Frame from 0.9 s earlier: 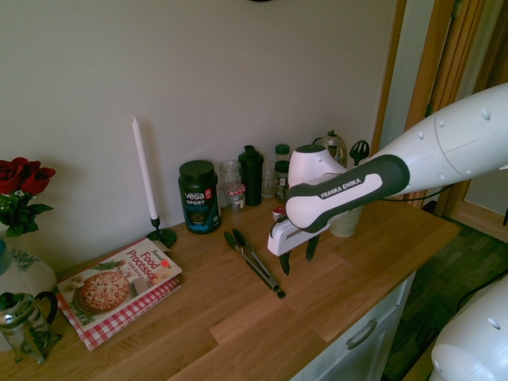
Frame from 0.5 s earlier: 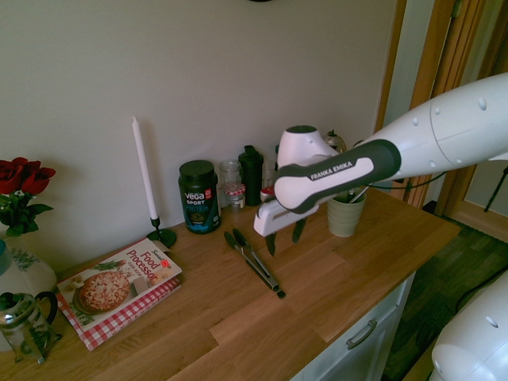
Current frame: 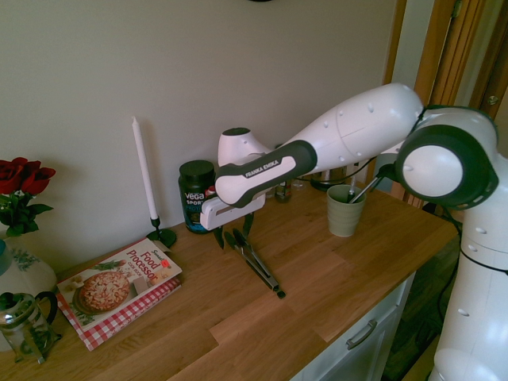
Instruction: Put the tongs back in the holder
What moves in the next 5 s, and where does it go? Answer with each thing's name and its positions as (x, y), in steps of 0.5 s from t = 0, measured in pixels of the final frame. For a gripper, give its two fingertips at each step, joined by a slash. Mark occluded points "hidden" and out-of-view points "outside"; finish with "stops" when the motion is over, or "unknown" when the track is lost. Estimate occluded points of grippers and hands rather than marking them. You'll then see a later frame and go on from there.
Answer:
metal tongs with dark tips: (254, 261) (254, 261) (254, 261) (255, 262) (257, 242) (259, 221) (267, 197) (319, 160) (351, 157) (349, 178) (343, 188)
robot gripper: (222, 249)/(245, 237) (220, 258)/(243, 245) (227, 259)/(243, 250) (237, 259)/(245, 254) (240, 235)/(248, 230) (242, 209)/(251, 205) (252, 182)/(261, 177) (310, 142)/(319, 139) (346, 139)/(355, 135) (344, 160)/(353, 157) (334, 172)/(348, 168)

